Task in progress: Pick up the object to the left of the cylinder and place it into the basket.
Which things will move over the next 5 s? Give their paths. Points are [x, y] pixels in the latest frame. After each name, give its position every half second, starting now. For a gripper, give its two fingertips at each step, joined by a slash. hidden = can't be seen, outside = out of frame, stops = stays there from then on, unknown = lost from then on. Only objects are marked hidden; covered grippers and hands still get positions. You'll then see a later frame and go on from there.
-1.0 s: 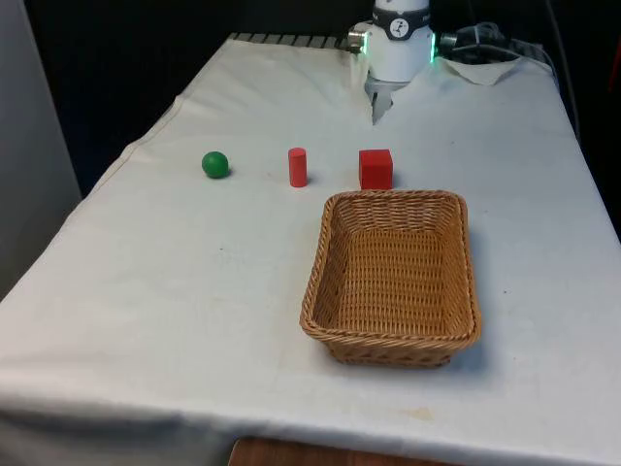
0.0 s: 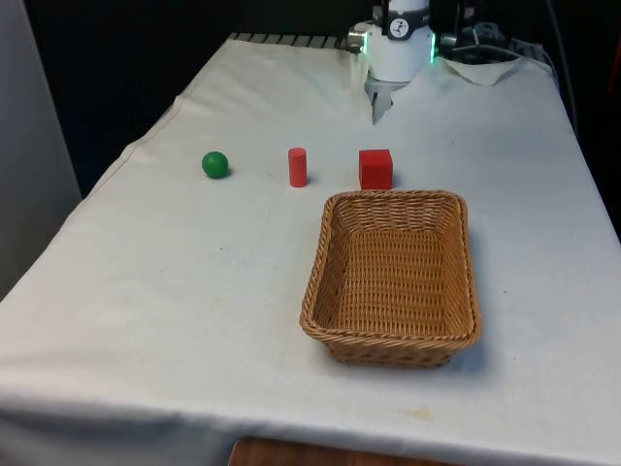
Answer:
red cube: [376, 170] [376, 170] [376, 170] [376, 170] [376, 170] [376, 170] [376, 170] [364, 170] [362, 163] [362, 147] [364, 129]
black two-finger gripper: [384, 34]/[456, 32] [389, 56]/[457, 58] [389, 78]/[454, 80] [387, 94]/[451, 96] [370, 113]/[432, 117] [354, 135]/[413, 142] [340, 157]/[397, 165] [342, 171]/[381, 176] [343, 166]/[379, 172] [342, 151]/[381, 156] [342, 134]/[383, 140]

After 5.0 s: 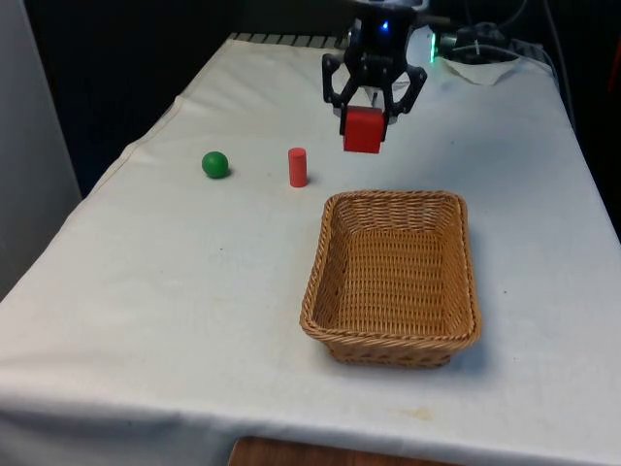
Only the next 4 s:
red cube: [364, 129] [360, 148] [364, 183] [381, 226] [391, 244] [389, 257] stops
black two-finger gripper: [342, 134]/[383, 140] [337, 151]/[381, 160] [340, 185]/[385, 195] [357, 228]/[404, 236] [367, 247]/[411, 255] [365, 250]/[416, 259] [355, 243]/[428, 256] [352, 215]/[429, 228] [352, 181]/[432, 192]

